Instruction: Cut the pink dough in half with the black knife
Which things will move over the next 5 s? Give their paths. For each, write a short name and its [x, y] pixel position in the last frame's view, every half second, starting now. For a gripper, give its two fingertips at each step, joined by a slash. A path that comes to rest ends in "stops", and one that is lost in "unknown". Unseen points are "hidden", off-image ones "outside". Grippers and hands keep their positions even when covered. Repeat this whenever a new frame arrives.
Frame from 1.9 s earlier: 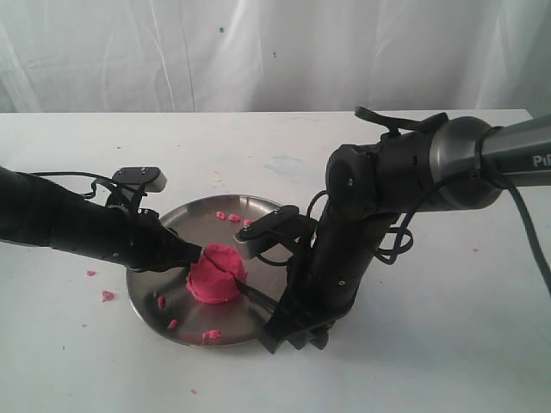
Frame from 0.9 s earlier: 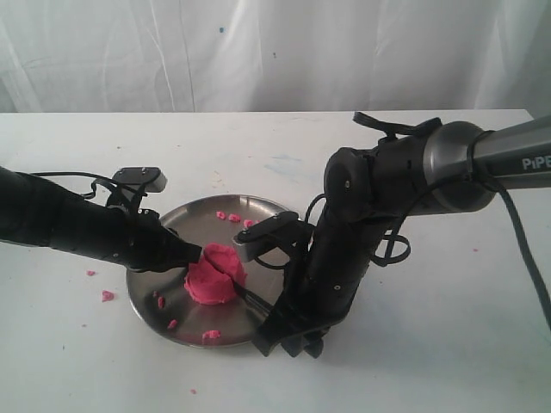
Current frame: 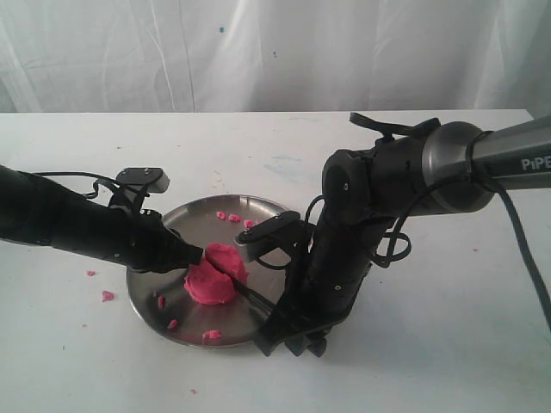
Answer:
black knife: [263, 303] [263, 303] [264, 301] [269, 293] [257, 301] [245, 309] [241, 305] [267, 241] [289, 206] [289, 223] [288, 236]
rounded pink dough half: [210, 281] [210, 281] [210, 281] [210, 281] [206, 284] [201, 287] stops
wedge-shaped pink dough half: [227, 262] [227, 262] [234, 260] [242, 255] [248, 252] stops
robot's left gripper: [197, 263]/[199, 263] [186, 154]/[189, 155] [131, 53]/[134, 54] stops
robot's right gripper: [292, 352]/[303, 343] [292, 353]/[303, 343] [292, 352]/[304, 344] [291, 343]/[304, 335] [297, 341]/[310, 333] [269, 362]/[282, 352] [268, 360]/[281, 350] [279, 294]/[291, 284] [325, 241]/[338, 233] [312, 273]/[324, 265] [311, 283]/[323, 274]

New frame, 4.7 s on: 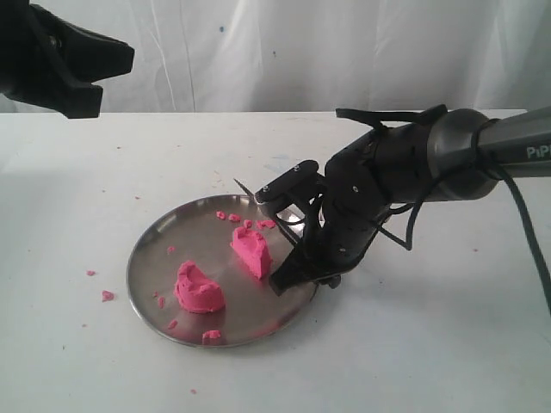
black knife: [288, 232] [288, 239] [288, 246] [290, 248] stops
robot's left gripper: [130, 57]/[133, 58] [130, 57]/[133, 58] [130, 57]/[133, 58] [128, 61]/[131, 62] [97, 118]/[100, 119] [93, 141]/[97, 142] [91, 139]/[95, 141] [91, 139]/[95, 141] [89, 136]/[93, 138] outside outside
robot's right gripper: [312, 278]/[323, 270] [309, 284]/[325, 273] [299, 288]/[327, 271] [497, 179]/[502, 176] outside outside outside outside outside stops

